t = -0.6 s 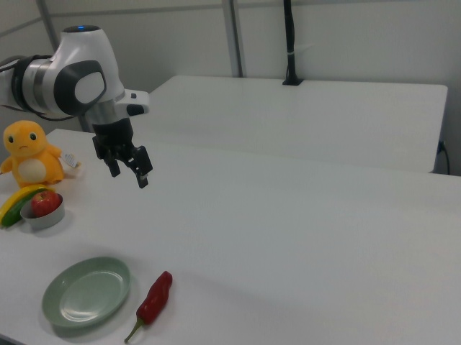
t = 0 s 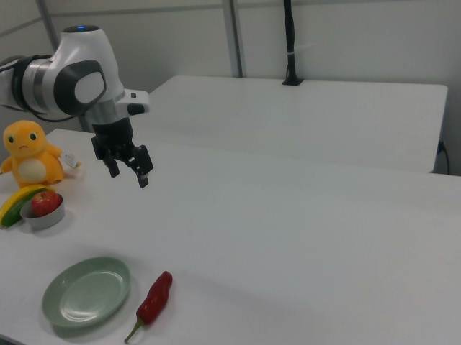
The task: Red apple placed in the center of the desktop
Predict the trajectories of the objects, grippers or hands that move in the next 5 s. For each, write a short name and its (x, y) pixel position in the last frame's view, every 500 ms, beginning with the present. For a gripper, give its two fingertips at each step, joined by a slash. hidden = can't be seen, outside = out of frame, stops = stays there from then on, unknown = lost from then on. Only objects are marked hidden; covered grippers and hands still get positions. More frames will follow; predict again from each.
red apple: (45, 205) (45, 205) (45, 205) (45, 205) (45, 205) (45, 205) (45, 205) (50, 190) (58, 167) (82, 161) (129, 179)
gripper: (144, 185)/(117, 176) (141, 184)/(114, 176) (117, 175)/(94, 165) (62, 178)/(40, 168) (43, 188)/(20, 179) (47, 201)/(26, 194) (53, 203)/(31, 196) (53, 203)/(37, 198) (59, 176)/(44, 170) (87, 162)/(72, 155) (145, 177)/(129, 173)

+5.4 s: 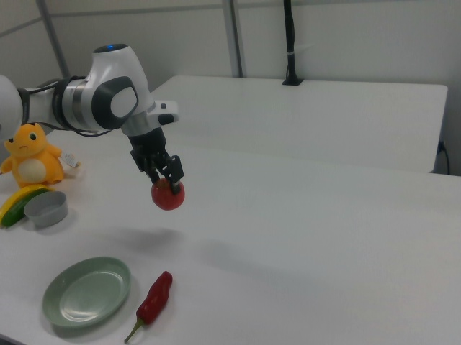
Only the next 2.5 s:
red apple: (168, 194) (168, 211) (173, 218) (175, 222) stops
gripper: (177, 192)/(159, 186) (177, 210)/(159, 204) (182, 216)/(165, 211) (185, 214)/(161, 206) (171, 183)/(146, 175) (148, 177)/(123, 166)

